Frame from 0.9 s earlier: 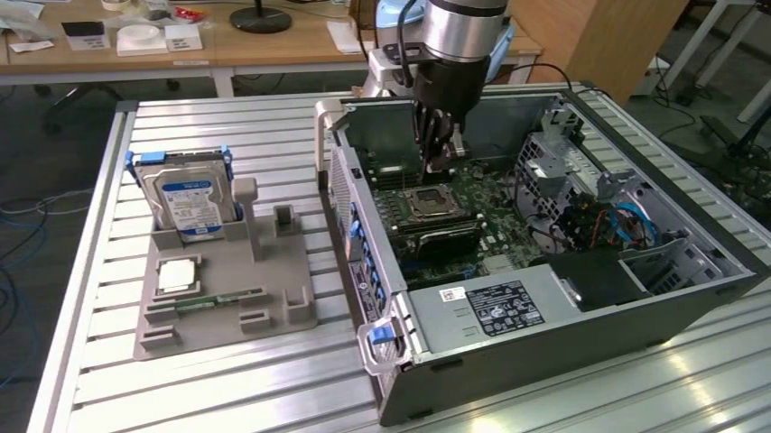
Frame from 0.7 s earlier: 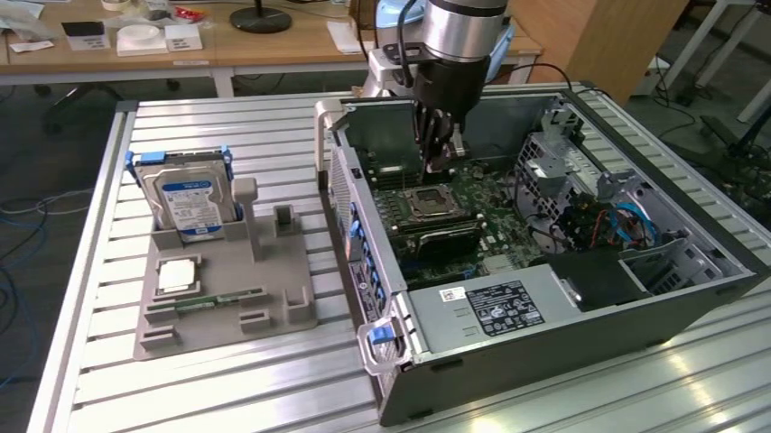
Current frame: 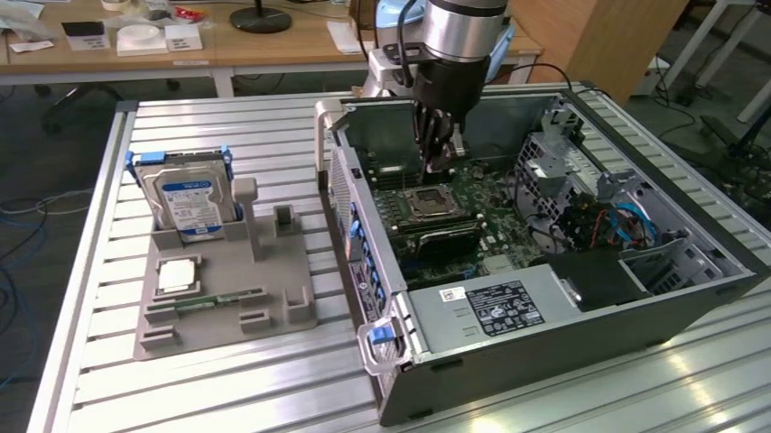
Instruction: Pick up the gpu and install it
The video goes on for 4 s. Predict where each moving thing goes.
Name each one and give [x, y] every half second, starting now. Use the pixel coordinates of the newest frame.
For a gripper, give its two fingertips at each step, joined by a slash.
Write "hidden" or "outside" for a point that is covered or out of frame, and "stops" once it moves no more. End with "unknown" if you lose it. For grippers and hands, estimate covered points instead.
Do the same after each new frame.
gripper: [425, 181]/[426, 181] [425, 181]/[426, 181] [426, 182]/[426, 182] [428, 185]/[428, 185] [431, 192]/[431, 192] [435, 199]/[435, 199] stops

